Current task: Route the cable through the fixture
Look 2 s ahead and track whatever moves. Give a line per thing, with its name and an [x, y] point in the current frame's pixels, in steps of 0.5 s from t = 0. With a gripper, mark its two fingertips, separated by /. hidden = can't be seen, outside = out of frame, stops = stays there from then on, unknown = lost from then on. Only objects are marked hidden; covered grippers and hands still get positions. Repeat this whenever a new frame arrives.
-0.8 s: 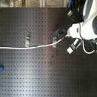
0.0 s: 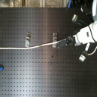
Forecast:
white cable with red and green marks: [41, 46] [38, 46] [37, 47] [36, 47] [35, 47]
robot gripper: [79, 33]/[79, 35] [74, 34]/[75, 36] [73, 34]/[74, 35] [71, 34]/[72, 36] [69, 35]/[70, 37]

